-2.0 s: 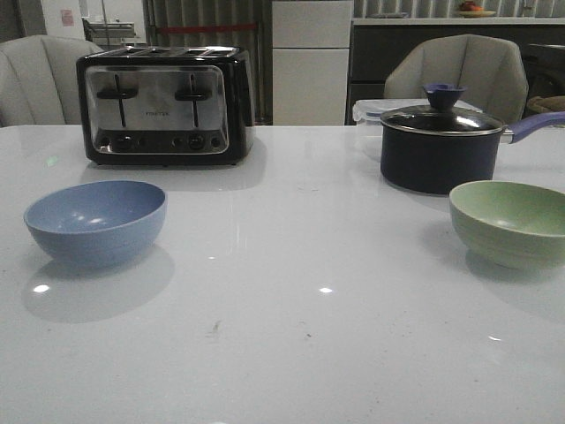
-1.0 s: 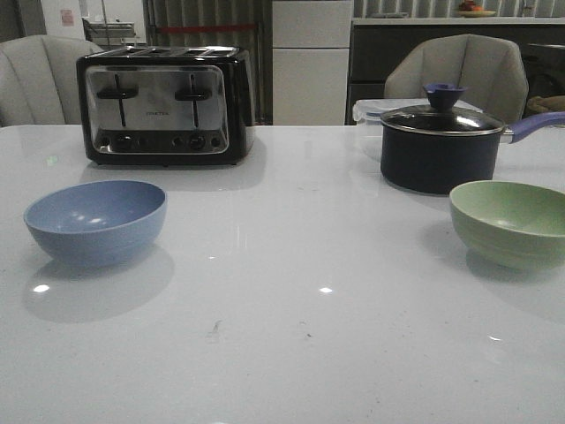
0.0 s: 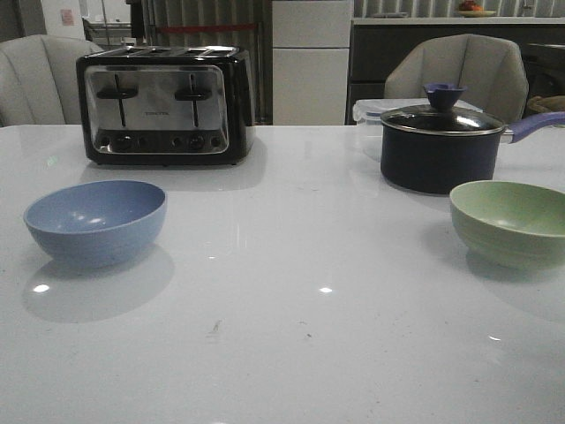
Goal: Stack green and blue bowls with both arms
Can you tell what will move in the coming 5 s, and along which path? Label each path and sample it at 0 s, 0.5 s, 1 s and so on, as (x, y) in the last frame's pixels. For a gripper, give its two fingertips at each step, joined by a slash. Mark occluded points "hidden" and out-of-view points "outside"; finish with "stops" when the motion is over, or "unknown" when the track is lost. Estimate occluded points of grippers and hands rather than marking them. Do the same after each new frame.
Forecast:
green bowl: (516, 224) (516, 224) (516, 224) (516, 224) (506, 208) (491, 181) (379, 205) (301, 271) (290, 280) stops
robot's right gripper: outside outside outside outside outside (558, 202)/outside (380, 212)/(396, 211) (335, 269)/(353, 266) (326, 198)/(361, 194) (474, 86)/(514, 78) outside

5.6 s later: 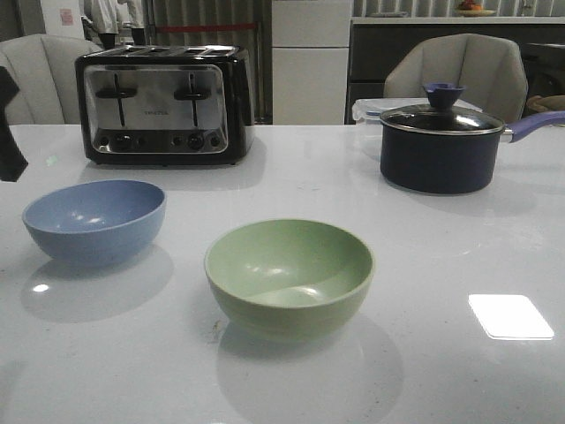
blue bowl: (95, 223) (95, 223) (103, 210) (130, 141) (238, 156) (274, 194) (283, 232) (289, 256) stops
robot's left gripper: outside (21, 223)/(69, 226) (45, 227)/(57, 227) (63, 134)/(75, 135) (193, 116)/(204, 117) (233, 179)/(244, 182) (242, 217)/(252, 221) (233, 217)/(266, 228) (177, 48)/(216, 55) outside outside

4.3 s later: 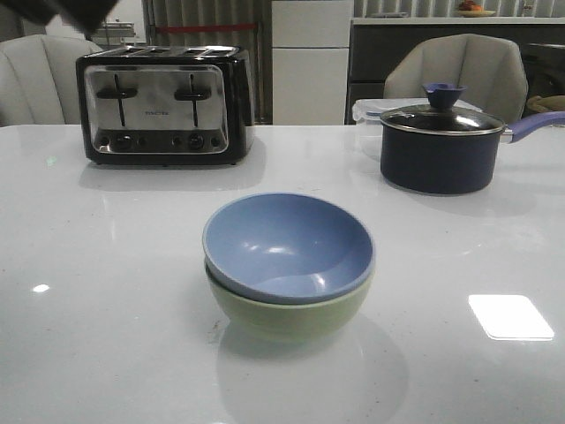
robot's left gripper: (41, 29)/(76, 38) outside outside outside outside outside outside outside outside stops

